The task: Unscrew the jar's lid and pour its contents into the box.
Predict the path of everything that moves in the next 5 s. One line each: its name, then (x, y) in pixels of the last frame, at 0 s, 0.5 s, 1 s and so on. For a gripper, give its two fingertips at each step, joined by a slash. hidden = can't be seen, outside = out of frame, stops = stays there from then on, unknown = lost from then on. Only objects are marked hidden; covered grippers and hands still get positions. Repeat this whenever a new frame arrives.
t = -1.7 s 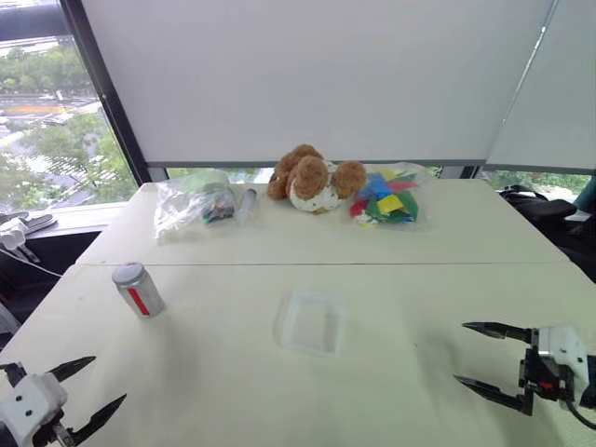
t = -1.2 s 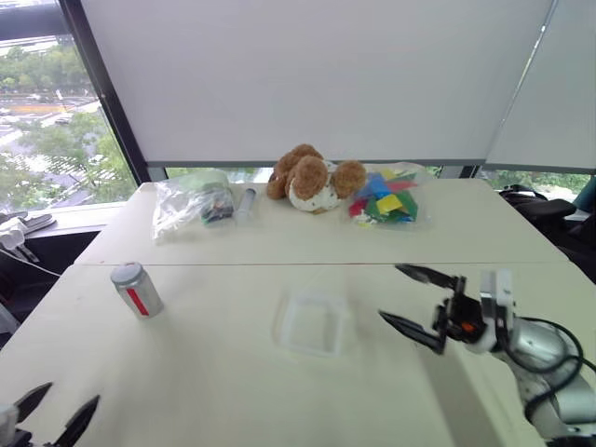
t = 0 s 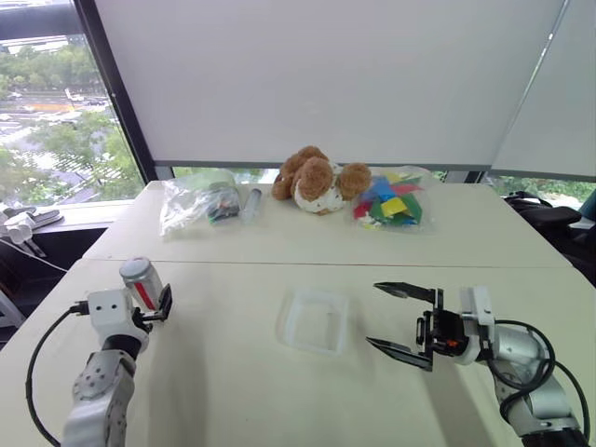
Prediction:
silver jar with red stripe: (145, 286) (160, 274) (182, 265) (251, 290) (291, 309) (300, 328) (292, 322) (295, 314) stops
silver lid with red mark: (136, 268) (148, 255) (171, 245) (246, 267) (289, 284) (299, 304) (290, 298) (293, 290) stops
left gripper: (125, 290)/(170, 284) (145, 272)/(182, 271) (174, 257)/(202, 262) (249, 276)/(269, 295) (291, 290)/(308, 316) (301, 304)/(317, 343) (294, 301)/(310, 337) (294, 295)/(312, 326) stops
right gripper: (373, 284)/(365, 338) (372, 275)/(360, 324) (365, 261)/(351, 303) (314, 251)/(300, 294) (279, 261)/(269, 297) (277, 286)/(289, 326) (288, 257)/(299, 309) (279, 250)/(281, 300) (276, 251)/(272, 297) (296, 254)/(298, 298) (291, 252)/(294, 298)

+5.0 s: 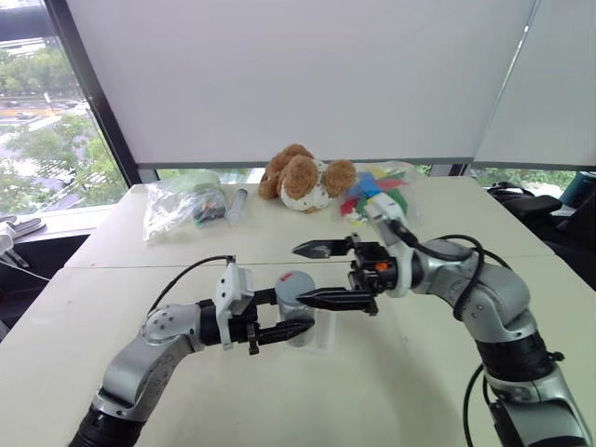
silver jar with red stripe: (297, 311) (297, 311) (297, 311) (297, 312) (297, 313) (297, 312) (281, 308) (253, 294) (245, 276) (264, 267) (292, 271)
silver lid with red mark: (295, 287) (295, 287) (295, 287) (295, 289) (295, 288) (298, 280) (359, 286) (449, 320) (475, 324) hidden hidden
left gripper: (297, 294)/(315, 322) (297, 294)/(315, 322) (297, 295)/(315, 323) (297, 296)/(315, 323) (297, 296)/(315, 324) (297, 295)/(316, 323) (282, 291)/(300, 319) (253, 279)/(272, 304) (245, 262)/(263, 284) (268, 250)/(272, 278) (304, 263)/(300, 281)
right gripper: (292, 251)/(295, 298) (279, 257)/(278, 302) (276, 261)/(274, 306) (283, 264)/(283, 309) (272, 262)/(272, 303) (276, 259)/(277, 288) (341, 265)/(340, 287) (445, 296)/(427, 314) (457, 297)/(433, 326) (409, 299)/(395, 346) (394, 300)/(380, 347)

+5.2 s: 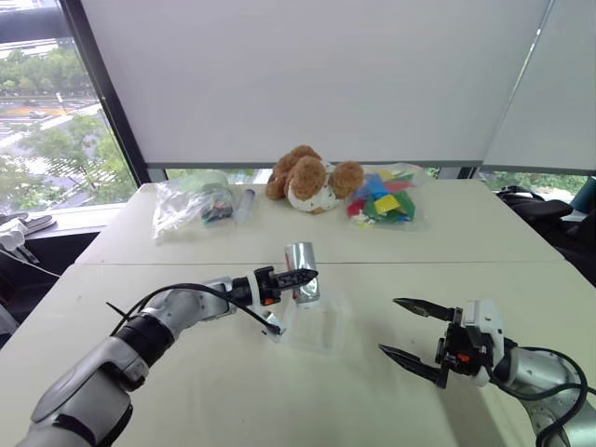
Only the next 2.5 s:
silver jar with red stripe: (303, 273) (305, 264) (229, 266) (139, 290) (98, 316) (100, 316)
left gripper: (319, 273)/(313, 282) (321, 266)/(315, 276) (227, 260)/(245, 269) (126, 286)/(156, 282) (81, 313)/(118, 308) (79, 323)/(128, 319)
right gripper: (392, 300)/(378, 345) (386, 299)/(371, 342) (370, 289)/(358, 337) (352, 279)/(343, 331) (354, 280)/(346, 333) (368, 288)/(359, 337)

